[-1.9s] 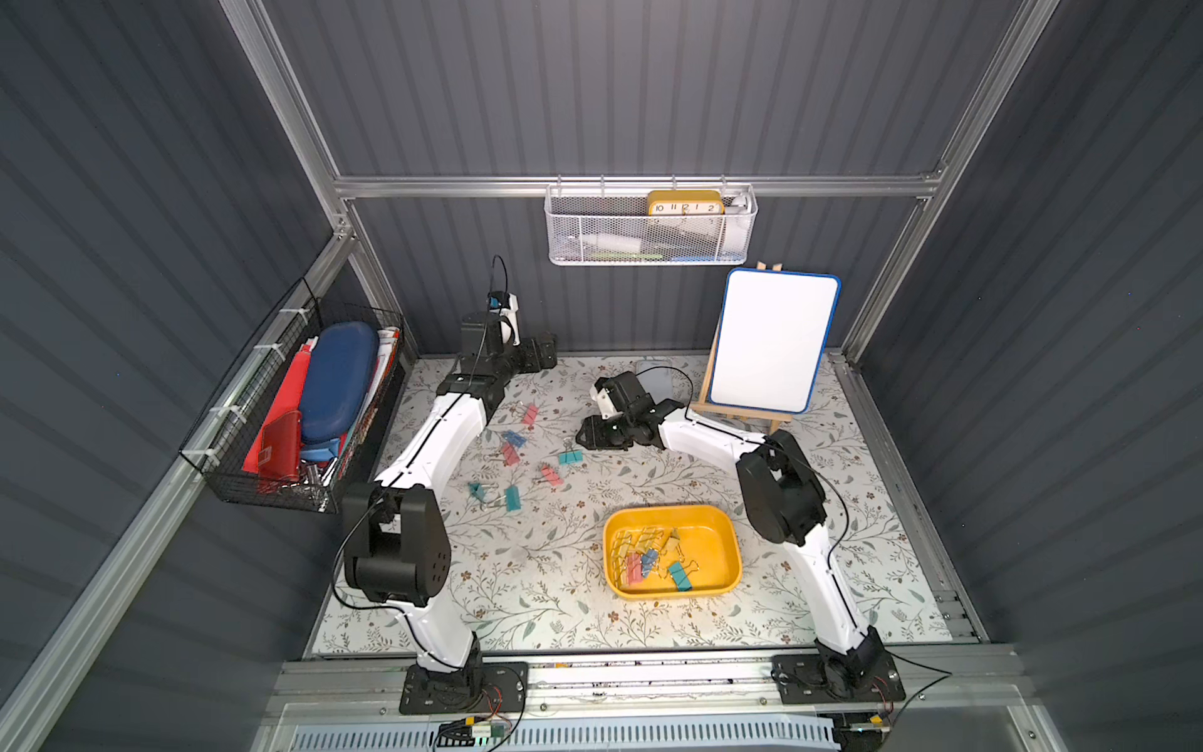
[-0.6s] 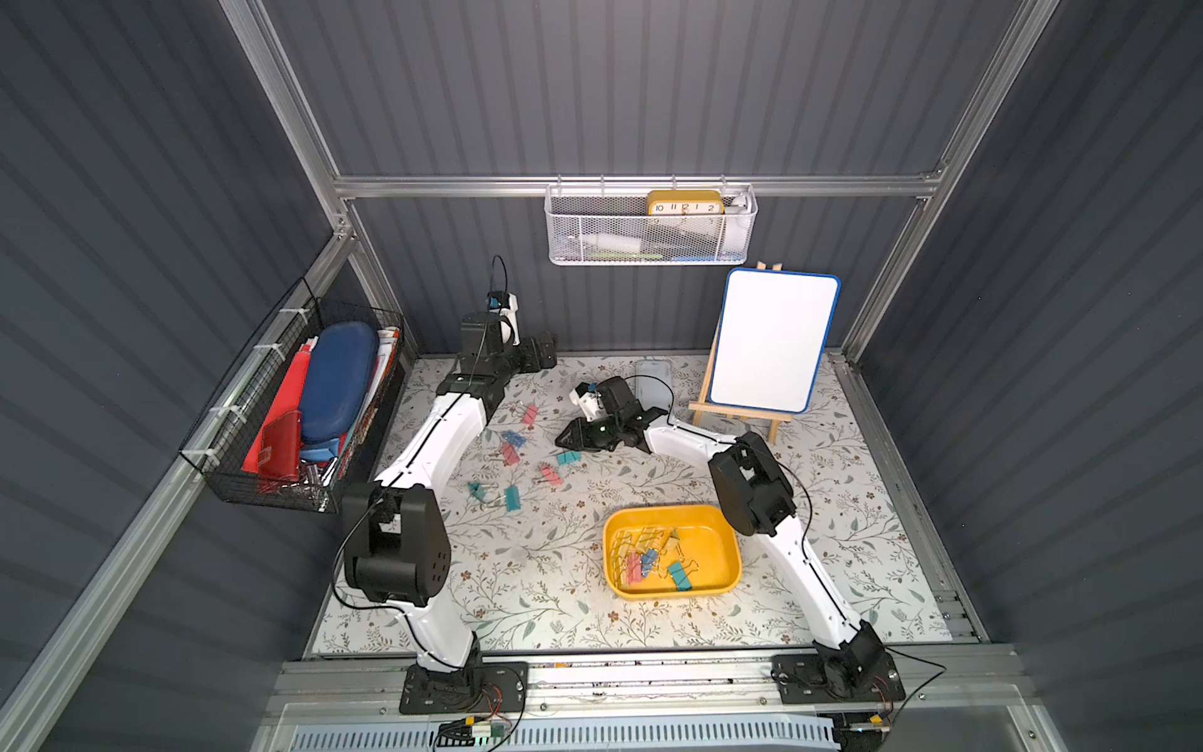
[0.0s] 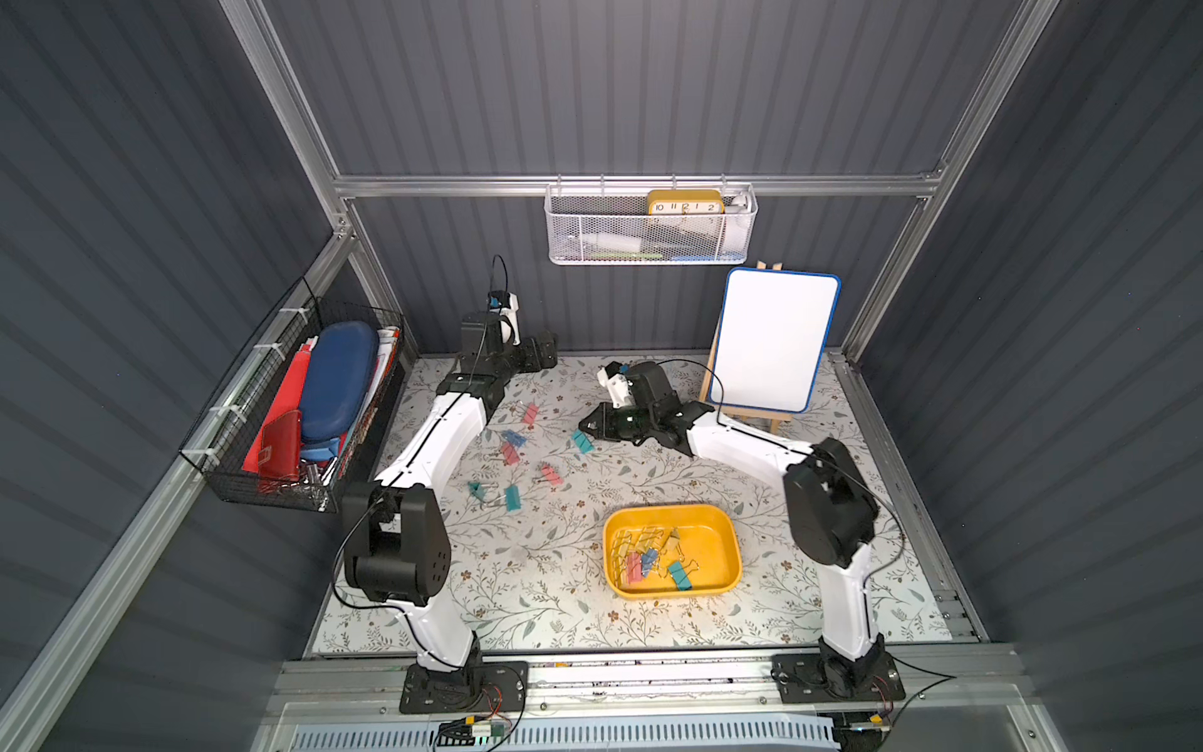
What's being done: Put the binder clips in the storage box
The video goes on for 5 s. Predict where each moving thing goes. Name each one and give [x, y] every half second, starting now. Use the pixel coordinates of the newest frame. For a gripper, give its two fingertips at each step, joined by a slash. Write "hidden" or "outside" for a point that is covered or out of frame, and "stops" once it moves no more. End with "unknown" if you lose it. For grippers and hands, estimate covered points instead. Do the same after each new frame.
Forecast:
teal binder clip: [581, 442] [672, 496] [693, 535] [682, 547] stops
pink binder clip: [549, 474] [549, 474] [549, 474] [549, 474] [550, 475] [553, 478] [557, 481] [560, 483] hidden hidden [654, 469]
robot's left gripper: [514, 341]/[555, 338] [516, 340]/[557, 338] [515, 339]/[556, 337] [516, 341]/[550, 340] [559, 426]/[579, 423] [539, 462]/[573, 453] [546, 466]/[571, 460] [549, 469]/[564, 465] [553, 475]/[577, 471] [557, 472]/[567, 469] [649, 435]/[659, 435]
robot's right gripper: [578, 429]/[578, 429] [686, 477]/[686, 477] [697, 524]/[697, 524] [675, 522]/[691, 526] [715, 466]/[751, 474] [699, 490]/[729, 493] [698, 492]/[728, 494] [701, 486]/[726, 490] [703, 483]/[725, 490] [704, 483]/[725, 492] [720, 447]/[742, 462]

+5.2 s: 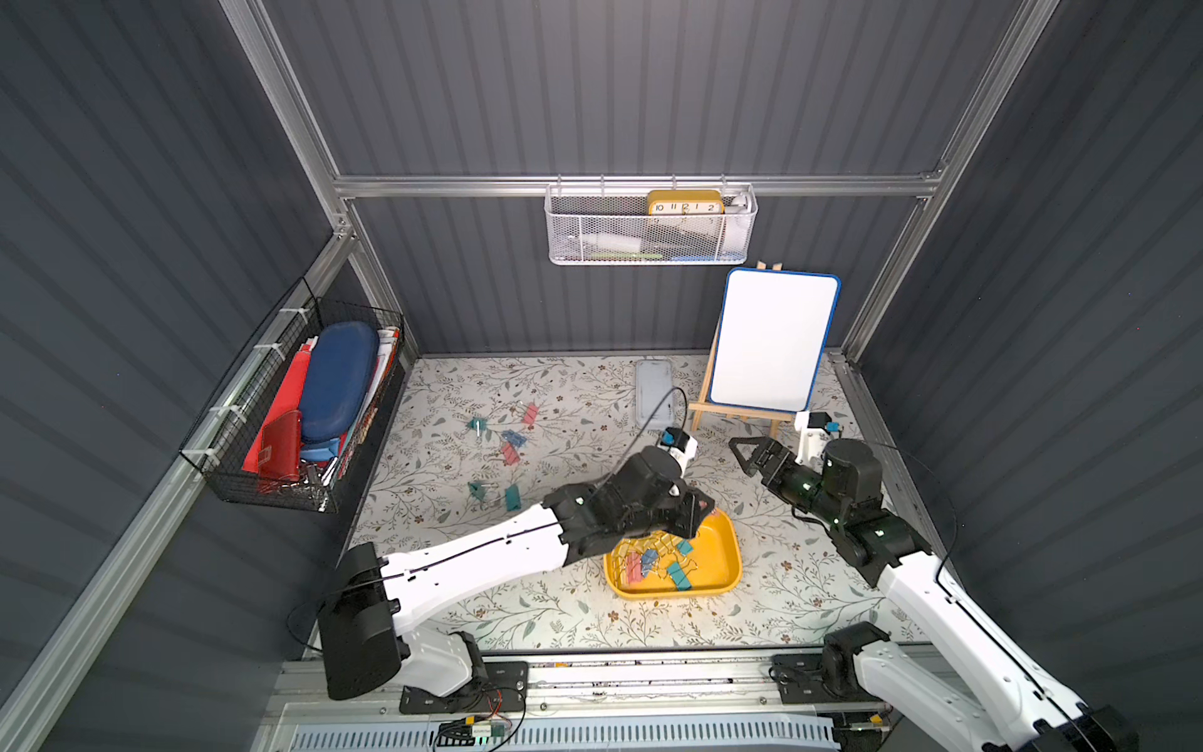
pink binder clip: [707, 521] hidden [697, 562] stops
pink binder clip: [508, 453] [508, 453] [508, 453] hidden hidden hidden hidden [664, 427] [733, 508] hidden [716, 553]
robot's left gripper: [696, 493]/[708, 497] [676, 552]/[692, 558] [642, 473]/[668, 473] [519, 420]/[542, 410] [510, 438]/[529, 432] [508, 436]/[521, 433] [516, 429]/[516, 429] [593, 411]/[593, 411] [721, 496]/[721, 496] [713, 530]/[715, 531] [667, 448]/[678, 450]
robot's right gripper: [731, 442]/[755, 460] [736, 448]/[763, 467] [723, 452]/[743, 465] [711, 461]/[730, 469] [711, 462]/[730, 471] [709, 462]/[729, 471] [707, 462]/[727, 472] [707, 460]/[731, 475] [757, 453]/[785, 479] [755, 455]/[782, 483] [741, 453]/[763, 477]

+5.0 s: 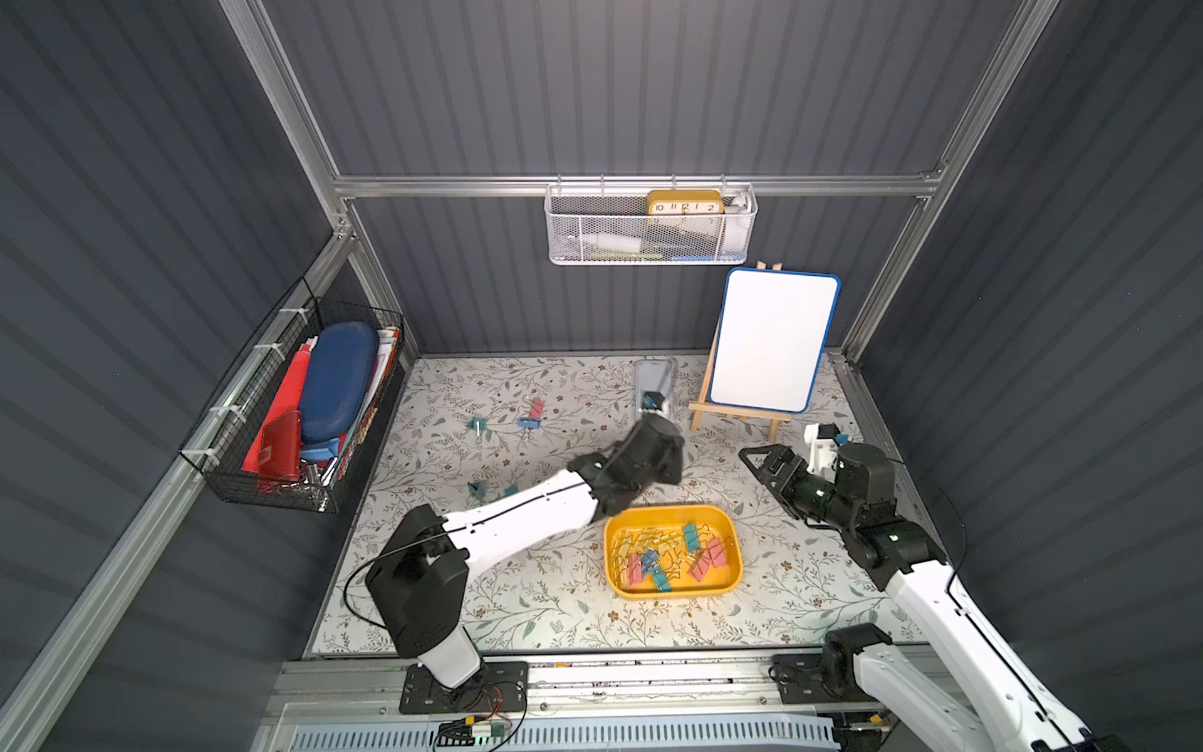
pink binder clip: [536, 408] hidden [535, 407] [534, 406] [532, 405] [592, 418] [684, 440] hidden hidden [684, 536] [684, 536]
robot's left gripper: [666, 448]/[678, 449] [529, 385]/[542, 380] [513, 377]/[529, 369] [531, 389]/[536, 386] [533, 394]/[533, 394] [557, 356]/[557, 356] [691, 423]/[691, 423] [711, 510]/[711, 510] [695, 505]/[702, 509] [630, 420]/[636, 420] [509, 397]/[512, 395]

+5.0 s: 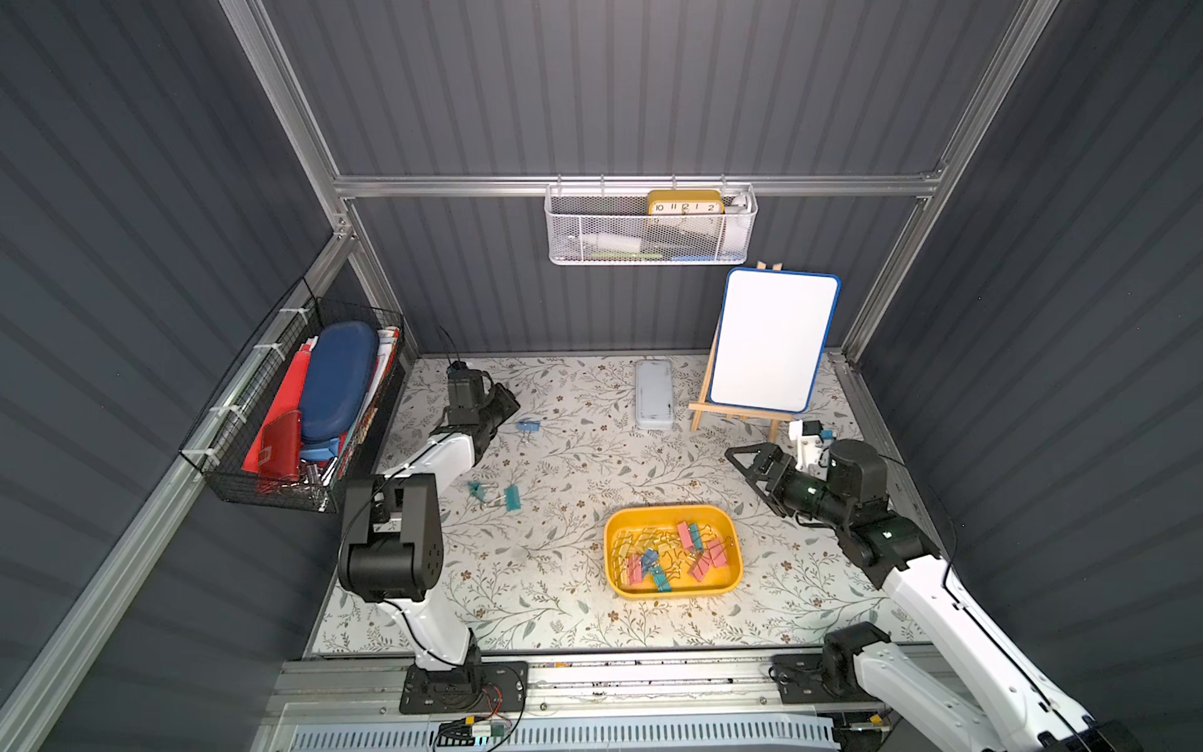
blue binder clip: [528, 427] [528, 427] [531, 427] [533, 428] [600, 438] [722, 481] hidden hidden [710, 540] stops
robot's left gripper: [509, 397]/[512, 395] [516, 415]/[527, 404] [519, 425]/[528, 416] [524, 420]/[524, 420] [585, 392]/[585, 392] [717, 471]/[717, 471] [715, 510]/[715, 510] [718, 520]/[725, 525] [581, 414]/[618, 406] [477, 460]/[510, 429] [470, 498]/[498, 462]
robot's right gripper: [727, 453]/[746, 476] [725, 454]/[745, 477] [723, 455]/[743, 478] [720, 455]/[740, 478] [722, 454]/[744, 477] [737, 450]/[762, 475] [752, 452]/[777, 480] [752, 453]/[777, 482] [733, 453]/[757, 478] [721, 458]/[746, 481] [721, 458]/[745, 481]

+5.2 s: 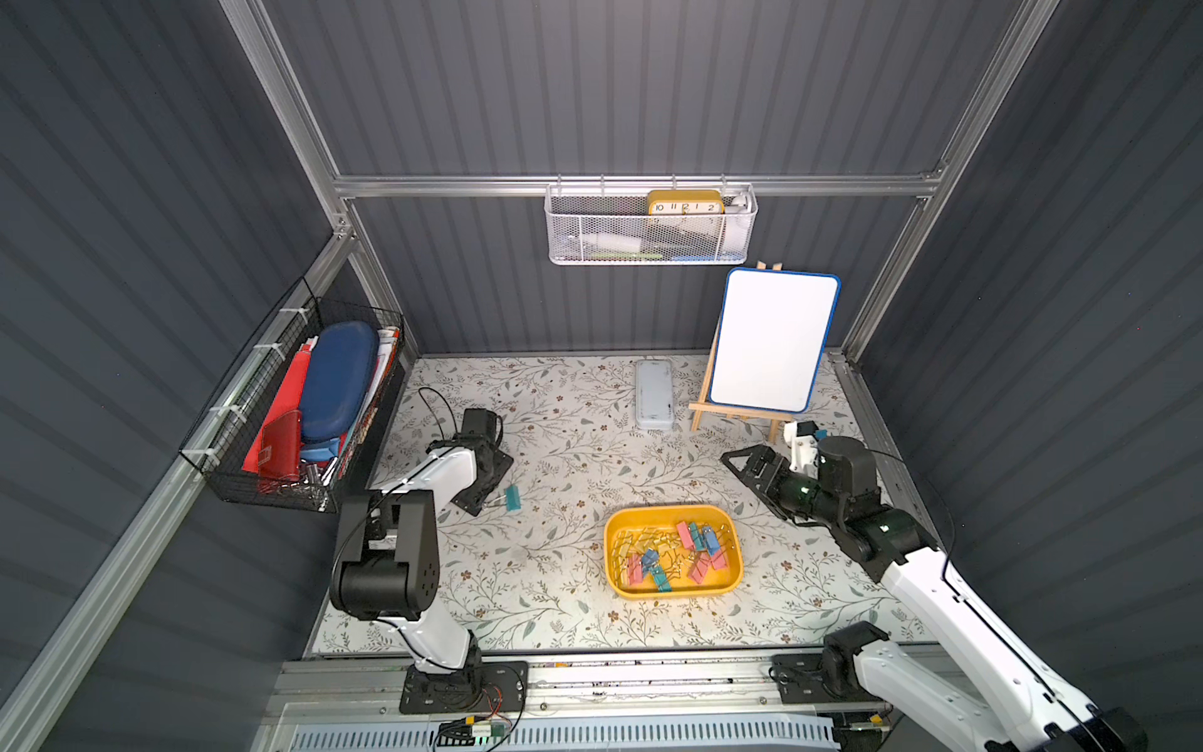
teal binder clip: hidden hidden [485, 493] hidden hidden hidden hidden hidden hidden [697, 568] [697, 568]
robot's left gripper: [471, 502]/[496, 469] [480, 499]/[490, 486] [495, 467]/[502, 460] [483, 488]/[519, 461] [494, 501]/[518, 483] [502, 494]/[515, 484] [541, 448]/[555, 439] [684, 542]/[702, 543] [677, 561]/[713, 566] [593, 435]/[631, 420] [456, 426]/[488, 406]
robot's right gripper: [723, 458]/[747, 480] [725, 457]/[749, 479] [724, 458]/[748, 482] [723, 457]/[746, 482] [723, 458]/[748, 482] [724, 457]/[748, 481] [736, 450]/[759, 478] [750, 445]/[771, 475] stops

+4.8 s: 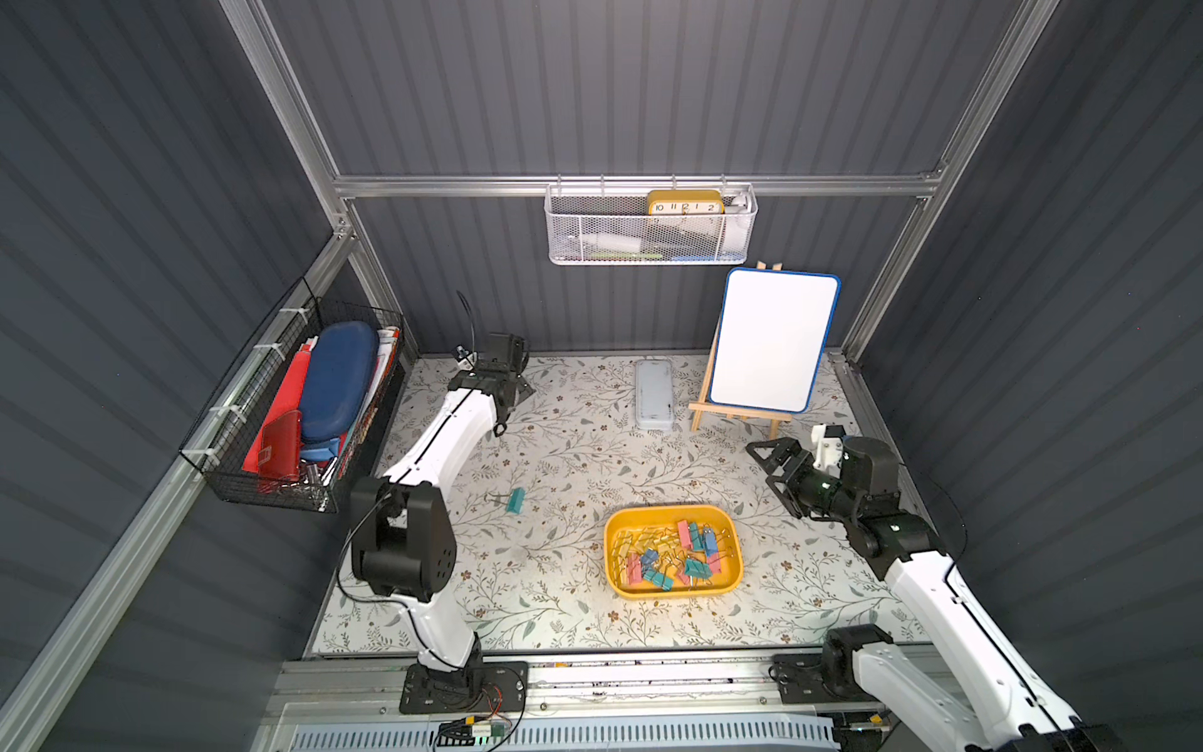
teal binder clip: hidden [477, 427] [477, 427] hidden [483, 434] hidden hidden [654, 583] stops
robot's left gripper: [478, 410]/[511, 388] [446, 414]/[479, 392] [457, 430]/[488, 409] [469, 431]/[482, 421] [486, 426]/[495, 420] [631, 410]/[643, 407] [686, 528]/[702, 530] [666, 533]/[698, 535] [528, 466]/[566, 442] [518, 503]/[547, 468] [510, 518]/[532, 480]

